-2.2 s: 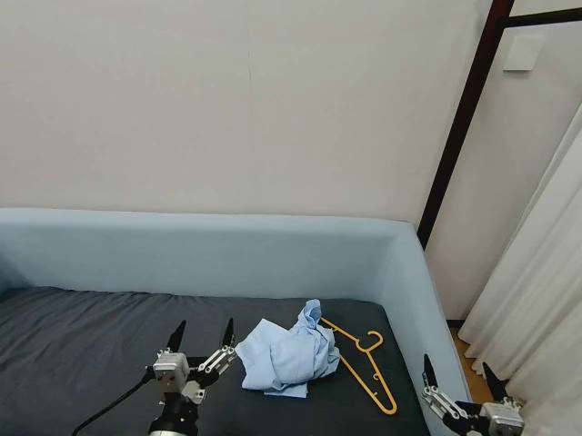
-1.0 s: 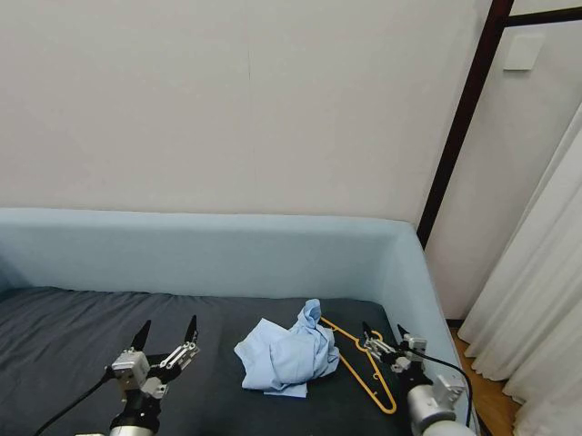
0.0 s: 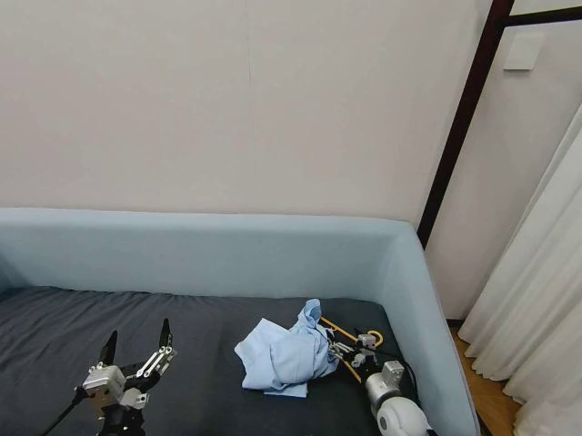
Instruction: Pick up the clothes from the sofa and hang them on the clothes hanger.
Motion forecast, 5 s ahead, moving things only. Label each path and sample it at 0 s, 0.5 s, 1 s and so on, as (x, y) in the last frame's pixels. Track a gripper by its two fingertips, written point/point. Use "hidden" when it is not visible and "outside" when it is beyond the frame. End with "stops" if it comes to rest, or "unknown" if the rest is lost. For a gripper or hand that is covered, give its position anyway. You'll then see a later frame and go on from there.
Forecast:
light blue shirt: (287, 352) (287, 352) (288, 352) (292, 351) (307, 340) (326, 311) (327, 266) (334, 241) (323, 294) (313, 346) (309, 359)
robot's left gripper: (117, 334)/(163, 322) (114, 332)/(160, 320) (107, 330)/(154, 317) (105, 334)/(153, 320) (98, 331)/(148, 315) (96, 330)/(146, 314) (100, 328)/(147, 313) (110, 320)/(154, 307) (118, 321)/(161, 309) (143, 324)/(182, 316) (143, 329)/(182, 321)
robot's right gripper: (354, 330)/(329, 330) (345, 334)/(320, 335) (338, 339)/(324, 340) (336, 340)/(336, 340) (338, 288)/(338, 288) (345, 208)/(345, 208) (349, 152)/(349, 152) (349, 107)/(349, 107) (327, 207)/(327, 207) (305, 337)/(305, 337) (295, 356)/(289, 362)

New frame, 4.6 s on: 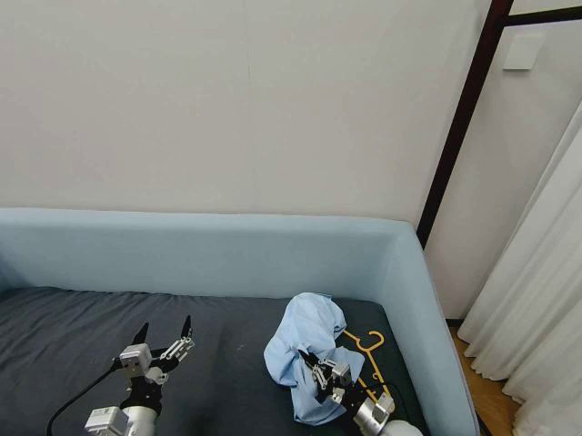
light blue shirt: (311, 357) (309, 359) (307, 361) (306, 362) (306, 362) (306, 362) (306, 362) (306, 362) (314, 353) (328, 327) (336, 271)
robot's left gripper: (148, 325)/(186, 318) (140, 330)/(179, 322) (138, 333)/(179, 325) (136, 335)/(177, 327) (139, 333)/(180, 326) (125, 338)/(167, 330) (125, 340)/(167, 332) (125, 341)/(167, 332) (124, 339)/(166, 330) (129, 335)/(171, 327) (121, 335)/(164, 325)
robot's right gripper: (303, 349)/(303, 349) (289, 350)/(280, 360) (320, 316)/(297, 326) (306, 368)/(291, 408) (345, 321)/(320, 322) (347, 317)/(326, 316) (340, 332)/(323, 333) (331, 334)/(326, 334) (332, 319)/(332, 319) (342, 246)/(342, 246) (348, 175)/(348, 175)

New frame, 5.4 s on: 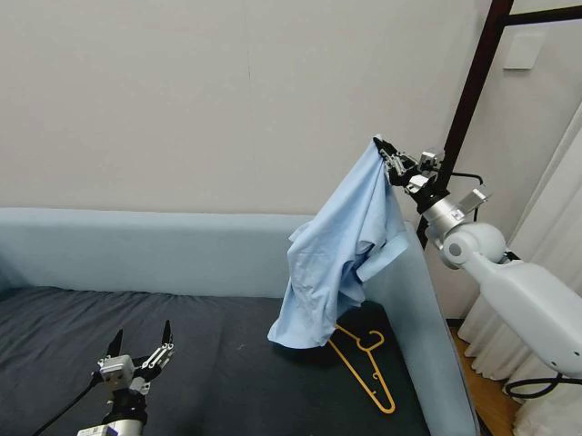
light blue shirt: (340, 252) (352, 292) (342, 336) (335, 372) (334, 372) (333, 372) (333, 372) (333, 372) (332, 370) (328, 365) (367, 294)
robot's left gripper: (122, 333)/(165, 323) (123, 335)/(166, 325) (112, 342)/(156, 331) (112, 341)/(156, 330) (119, 338)/(162, 327) (117, 339)/(161, 329) (116, 341)/(160, 330) (115, 342)/(159, 331) (115, 343)/(159, 332) (116, 341)/(160, 330) (117, 337)/(161, 326)
robot's right gripper: (378, 138)/(378, 138) (334, 219)/(333, 219) (273, 321)/(273, 321) (267, 329)/(255, 336) (312, 293)/(293, 307) (346, 316)/(326, 328) (345, 328)/(329, 337) (339, 332)/(329, 338) (336, 335)/(335, 335) (335, 278)/(335, 278) (370, 175)/(369, 175)

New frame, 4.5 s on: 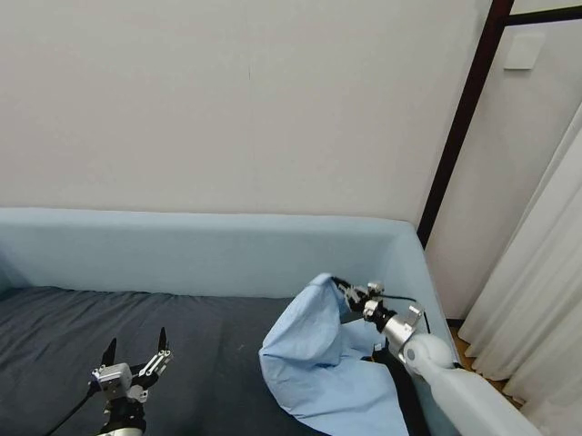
light blue shirt: (328, 365) (367, 294) (398, 240) (395, 254) (354, 344) (341, 364) (336, 367) stops
robot's right gripper: (335, 278)/(335, 278) (370, 175)/(369, 175) (474, 14)/(474, 14) (371, 153)/(371, 153) (295, 285)/(295, 285) (265, 329)/(257, 332) (315, 319)/(295, 331) (320, 332)/(306, 358) (323, 324)/(314, 351) (315, 335)/(310, 355) (314, 344)/(312, 350)

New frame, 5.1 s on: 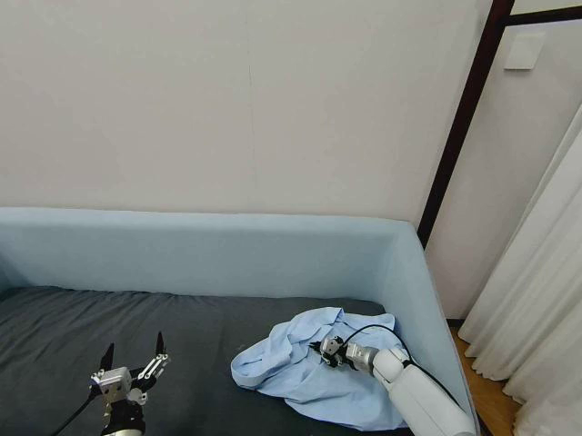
light blue shirt: (336, 366) (346, 337) (356, 307) (375, 246) (360, 282) (340, 331) (335, 337) (330, 342) stops
robot's left gripper: (113, 346)/(157, 335) (113, 346)/(157, 334) (114, 341)/(158, 330) (115, 335)/(158, 324) (112, 334)/(155, 324) (93, 346)/(140, 333) (104, 351)/(148, 339) (146, 329)/(180, 320) (186, 350)/(208, 329) (206, 350)/(224, 330) (230, 348)/(248, 330)
robot's right gripper: (314, 344)/(313, 346) (314, 314)/(314, 314) (328, 198)/(328, 198) (402, 84)/(402, 84) (332, 175)/(332, 175) (258, 326)/(258, 326) (269, 366)/(257, 375) (322, 270)/(294, 281) (395, 235)/(366, 235) (391, 257)/(361, 258) (390, 254)/(360, 256)

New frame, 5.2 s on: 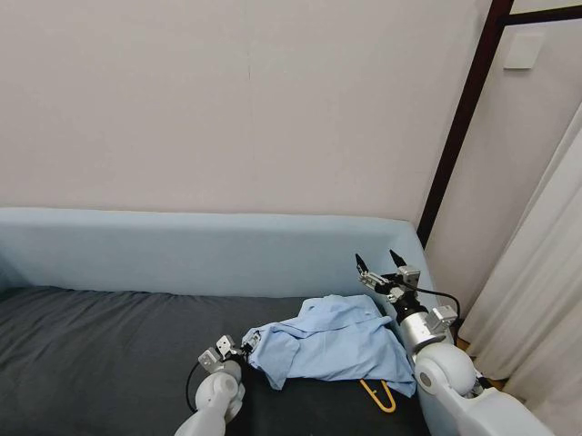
light blue shirt: (330, 342) (330, 342) (330, 342) (324, 338) (317, 337) (305, 343) (294, 353) (285, 376) (281, 377) stops
robot's left gripper: (238, 350)/(256, 332) (240, 355)/(256, 338) (248, 346)/(255, 339) (243, 326)/(243, 326) (279, 238)/(279, 238) (332, 141)/(332, 141) (270, 284)/(270, 284) (211, 397)/(211, 397) (191, 363)/(187, 378) (171, 357)/(163, 394) (136, 301)/(142, 335)
robot's right gripper: (390, 252)/(359, 255) (396, 255)/(365, 258) (401, 253)/(369, 255) (401, 255)/(369, 257) (412, 253)/(380, 253) (424, 247)/(391, 245) (424, 249)/(391, 246) (409, 256)/(377, 255) (396, 261)/(364, 262) (386, 271)/(357, 272) (321, 277)/(297, 285)

